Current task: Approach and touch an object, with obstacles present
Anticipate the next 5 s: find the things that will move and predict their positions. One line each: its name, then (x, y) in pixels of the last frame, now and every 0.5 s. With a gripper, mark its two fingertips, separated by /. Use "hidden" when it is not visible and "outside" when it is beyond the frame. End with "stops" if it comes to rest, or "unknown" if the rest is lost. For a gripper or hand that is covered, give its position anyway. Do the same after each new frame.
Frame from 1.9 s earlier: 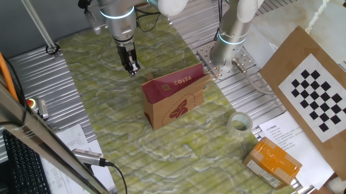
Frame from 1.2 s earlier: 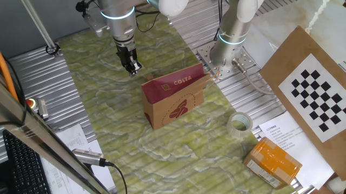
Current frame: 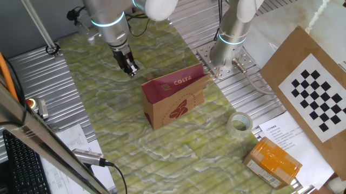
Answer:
gripper: (130, 74)/(130, 74) (130, 74)/(130, 74) (129, 74)/(129, 74) (120, 79)/(120, 79) (116, 86)/(116, 86) (119, 98)/(119, 98) (113, 109)/(113, 109) (119, 116)/(119, 116) (123, 123)/(123, 123) stops

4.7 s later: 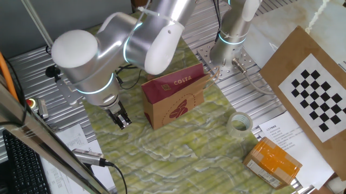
gripper: (123, 123)/(123, 123) (122, 122)/(122, 122) (121, 122)/(121, 122) (132, 132)/(132, 132) (144, 140)/(144, 140) (143, 139)/(143, 139) (144, 140)/(144, 140) (156, 143)/(156, 143) (168, 139)/(168, 139) (172, 138)/(172, 138) (175, 137)/(175, 137)

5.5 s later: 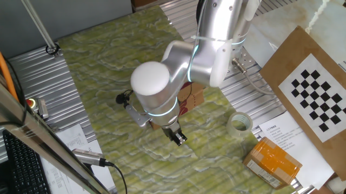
gripper: (177, 140)/(177, 140) (177, 142)/(177, 142) (176, 144)/(176, 144) (174, 148)/(174, 148) (166, 150)/(166, 150) (160, 150)/(160, 150) (159, 148)/(159, 148) (159, 148)/(159, 148) (151, 147)/(151, 147) (139, 145)/(139, 145) (138, 143)/(138, 143)

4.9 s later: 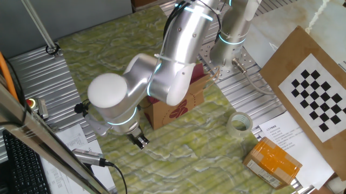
gripper: (139, 142)/(139, 142) (139, 142)/(139, 142) (131, 138)/(131, 138) (118, 126)/(118, 126) (115, 108)/(115, 108) (119, 96)/(119, 96) (118, 96)/(118, 96) (119, 97)/(119, 97) (117, 88)/(117, 88) (123, 79)/(123, 79) (129, 73)/(129, 73)

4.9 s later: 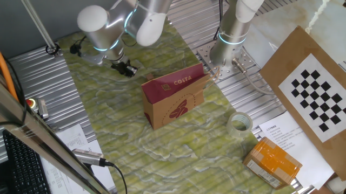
gripper: (127, 74)/(127, 74) (132, 68)/(132, 68) (137, 67)/(137, 67) (137, 66)/(137, 66) (143, 63)/(143, 63) (149, 61)/(149, 61) (151, 65)/(151, 65) (153, 68)/(153, 68) (153, 68)/(153, 68) (152, 69)/(152, 69) (151, 70)/(151, 70)

